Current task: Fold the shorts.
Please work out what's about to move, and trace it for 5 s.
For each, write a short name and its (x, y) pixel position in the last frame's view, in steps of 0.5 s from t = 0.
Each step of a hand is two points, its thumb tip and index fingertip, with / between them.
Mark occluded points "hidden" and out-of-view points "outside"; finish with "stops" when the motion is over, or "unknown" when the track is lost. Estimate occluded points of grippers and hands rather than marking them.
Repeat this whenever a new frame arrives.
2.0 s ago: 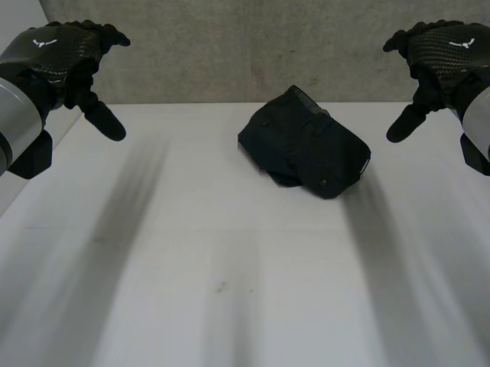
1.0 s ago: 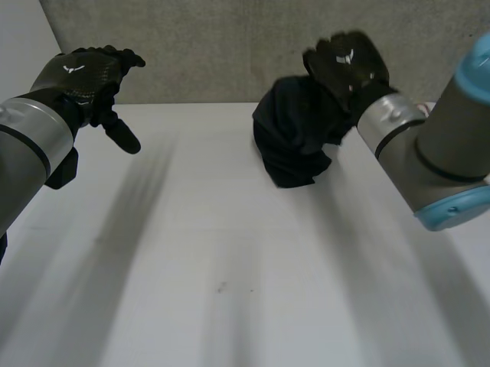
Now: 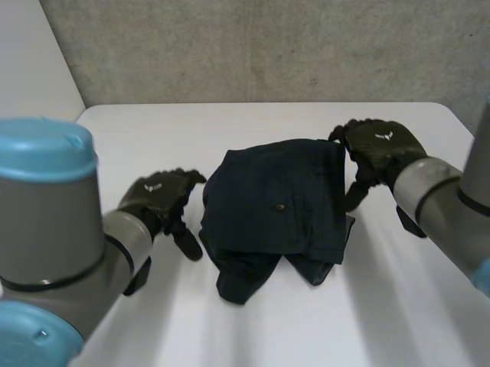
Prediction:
dark navy shorts: (276, 213) (276, 213) (275, 214) (245, 131) (219, 187) (221, 206) (222, 222) (222, 221) (222, 215) (226, 205) (236, 219)
left robot hand: (198, 256)/(205, 181) (219, 288)/(211, 227) (227, 246)/(225, 214) (159, 96)/(175, 50) (152, 88)/(171, 46) (152, 125)/(172, 79) (155, 179)/(174, 130) (164, 320)/(181, 275) (157, 326)/(172, 276) (144, 276)/(156, 235) (141, 255)/(152, 220)
right robot hand: (347, 208)/(331, 138) (333, 266)/(309, 203) (328, 208)/(312, 168) (369, 65)/(352, 31) (371, 65)/(352, 27) (358, 141)/(334, 90) (347, 211)/(320, 151) (348, 247)/(323, 205) (328, 236)/(310, 205) (328, 224)/(314, 198) (338, 255)/(322, 230)

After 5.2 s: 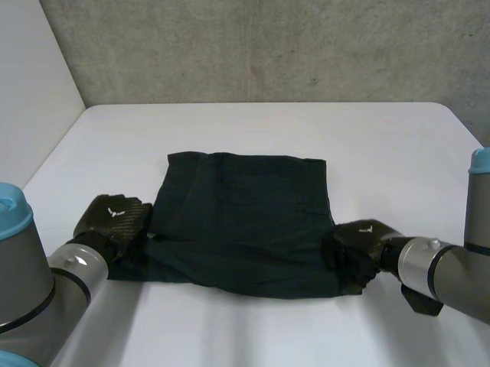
dark navy shorts: (241, 228) (241, 228) (239, 224) (236, 219) (236, 220) (249, 237) (254, 67) (255, 87) (254, 167) (253, 247) (264, 199)
left robot hand: (140, 250)/(152, 217) (143, 248)/(154, 214) (143, 246)/(155, 212) (142, 243)/(154, 211) (143, 243)/(156, 212) (147, 256)/(159, 232) outside outside outside (140, 251)/(155, 227) (201, 147)/(208, 130)
right robot hand: (342, 271)/(325, 247) (345, 300)/(321, 246) (341, 258)/(324, 228) (344, 250)/(325, 212) (339, 256)/(320, 218) (349, 266)/(329, 241) outside outside outside (354, 294)/(333, 265) (367, 193)/(355, 168)

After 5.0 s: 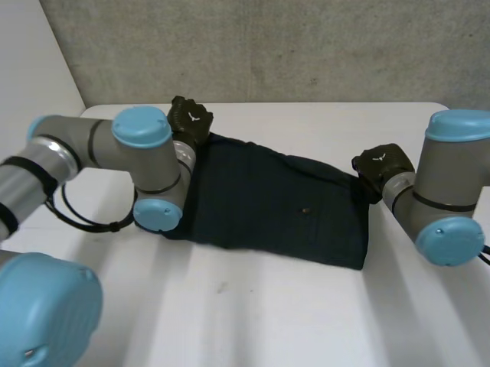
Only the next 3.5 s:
dark navy shorts: (264, 199) (266, 200) (267, 201) (272, 205) (293, 222) (270, 222) (270, 223) (270, 227)
left robot hand: (201, 147)/(208, 130) (191, 177)/(201, 142) (181, 206)/(193, 153) (173, 229)/(187, 161) (171, 222)/(182, 149) (190, 181)/(201, 109) (243, 219)/(264, 159) (227, 209)/(251, 146)
right robot hand: (367, 193)/(355, 168) (365, 213)/(355, 185) (364, 232)/(354, 201) (360, 240)/(348, 205) (345, 203)/(320, 161) (257, 207)/(232, 162) (311, 228)/(296, 171) (317, 209)/(302, 144)

